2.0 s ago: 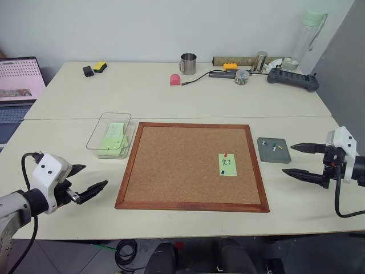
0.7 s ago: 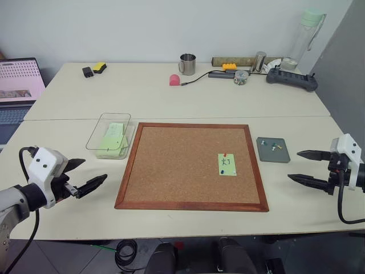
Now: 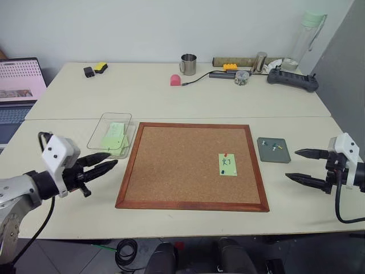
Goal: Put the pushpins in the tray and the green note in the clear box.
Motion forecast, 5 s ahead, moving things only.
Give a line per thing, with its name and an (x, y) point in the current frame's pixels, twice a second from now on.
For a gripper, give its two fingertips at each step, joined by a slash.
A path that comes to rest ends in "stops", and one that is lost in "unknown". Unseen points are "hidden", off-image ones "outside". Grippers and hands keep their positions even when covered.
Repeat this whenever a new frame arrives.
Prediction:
red pushpin: (225, 155) (225, 155) (225, 155) (225, 155) (224, 154) (224, 149) (234, 141) (262, 142) (270, 150) hidden hidden
left gripper: (118, 161)/(111, 154) (159, 163)/(157, 160) (197, 170)/(196, 168) stops
right gripper: (285, 174)/(294, 152) (256, 167)/(265, 146) (223, 160)/(233, 140) (222, 156)/(227, 146) (223, 154)/(224, 151) (223, 150)/(224, 148) (232, 142)/(234, 140) (260, 143)/(262, 141) (255, 161)/(259, 153) (235, 176)/(240, 163) (232, 173)/(235, 167)

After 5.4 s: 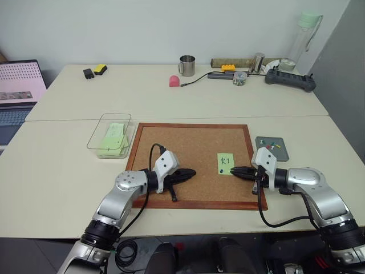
white pushpin: (233, 171) hidden hidden hidden hidden (277, 151) (277, 151) (278, 151) hidden hidden hidden
blue pushpin: (222, 171) (222, 171) (222, 171) (222, 171) (222, 171) (222, 171) (220, 165) (218, 160) (215, 159) (211, 160) (209, 160)
green note with Chinese character: (226, 164) (226, 164) (225, 163) (225, 163) (226, 164) (226, 164) (223, 157) (221, 149) (216, 145) (212, 145) (211, 146)
left gripper: (196, 173)/(195, 171) (196, 173)/(195, 171) (196, 172)/(195, 170) (196, 172)/(194, 170) (196, 172)/(194, 170) (196, 172)/(194, 170) (196, 172)/(195, 170) (193, 164)/(188, 160) (205, 150)/(200, 147) (214, 146)/(211, 145) (212, 147)/(210, 146)
right gripper: (230, 172)/(231, 170) (244, 164)/(245, 161) (261, 154)/(263, 151) (260, 153)/(263, 149) (243, 161)/(246, 158) (226, 168)/(228, 166) (218, 165)/(219, 163) (217, 160)/(218, 158) (213, 160)/(214, 158) (209, 161)/(210, 158) (207, 161)/(208, 159)

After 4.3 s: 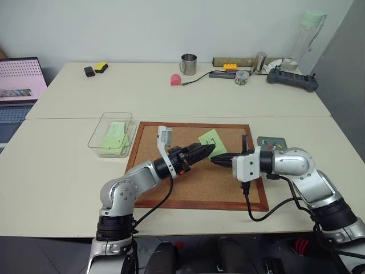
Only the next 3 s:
blue pushpin: (212, 159) (210, 160) (211, 157) hidden (270, 153) hidden hidden
green note with Chinese character: (213, 144) (211, 146) (206, 146) (202, 143) (202, 141) (158, 123) (97, 104)
left gripper: (216, 146)/(212, 144) (213, 147)/(210, 146) (207, 147)/(206, 146) (204, 144)/(202, 144) (204, 141)/(202, 141) (160, 125)/(159, 124) (100, 106)/(98, 104)
right gripper: (210, 160)/(211, 158) (208, 161)/(209, 159) (210, 158)/(210, 156) (248, 150)/(249, 147) (269, 150)/(278, 142) (249, 148)/(260, 131) (223, 142)/(230, 118)

